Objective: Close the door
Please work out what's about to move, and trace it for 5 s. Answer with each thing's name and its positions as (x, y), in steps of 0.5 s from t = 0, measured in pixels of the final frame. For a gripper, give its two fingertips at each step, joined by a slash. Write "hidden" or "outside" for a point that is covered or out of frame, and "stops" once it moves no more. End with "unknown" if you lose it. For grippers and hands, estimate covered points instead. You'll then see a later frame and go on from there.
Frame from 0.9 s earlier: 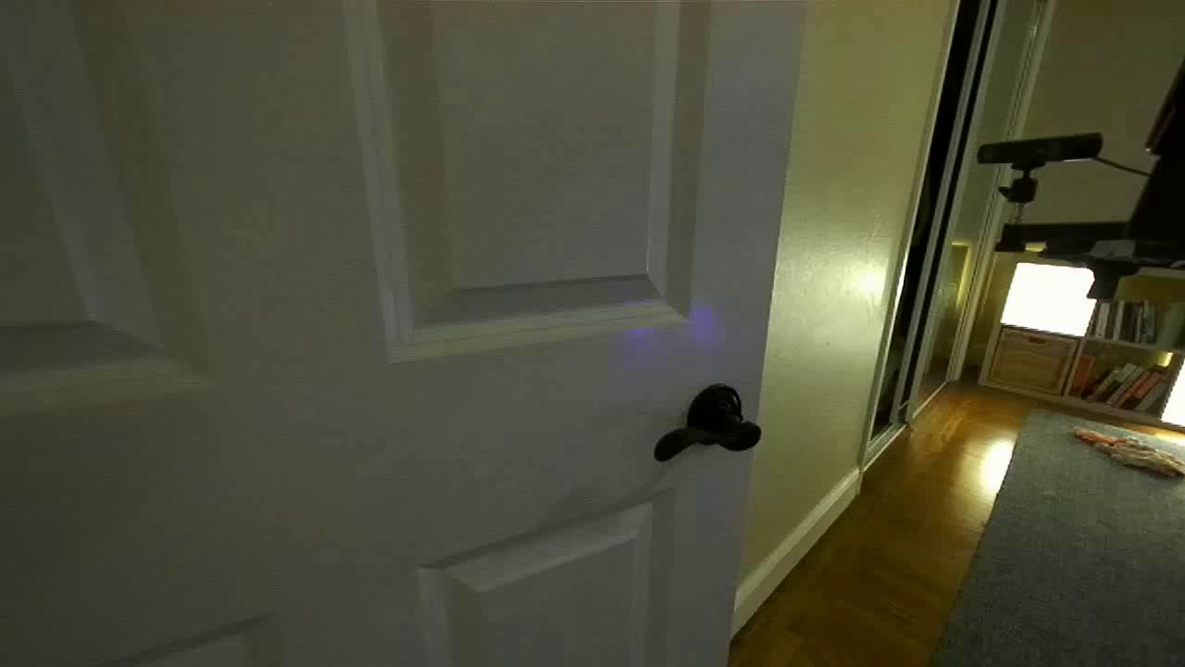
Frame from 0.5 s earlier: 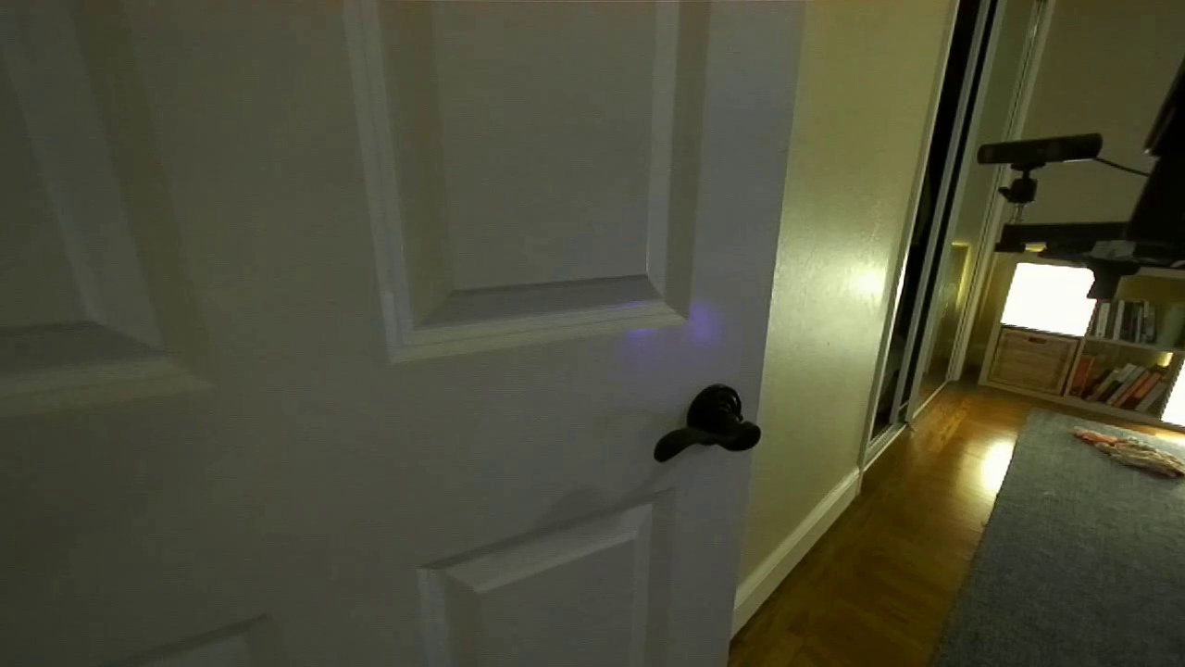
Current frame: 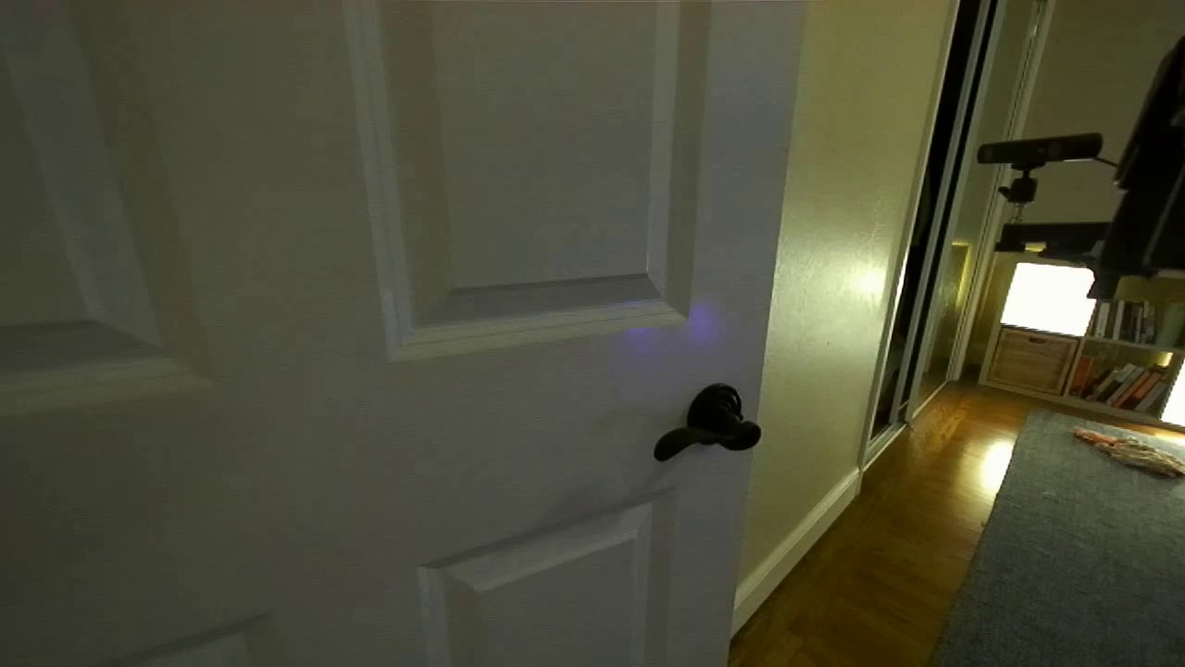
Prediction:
white paneled door: (383, 328) (383, 328) (383, 328) (382, 328) (365, 328) (345, 328) (330, 330) (316, 330) stops
black two-finger gripper: (1100, 295)/(1122, 283) (935, 319)/(961, 320) (781, 302)/(813, 298) (723, 292)/(736, 290) (683, 274)/(696, 272) (640, 263)/(651, 261) (607, 258)/(616, 254) (579, 259)/(588, 254) (564, 257)/(574, 251) (562, 265)/(571, 260) (580, 283)/(604, 276)

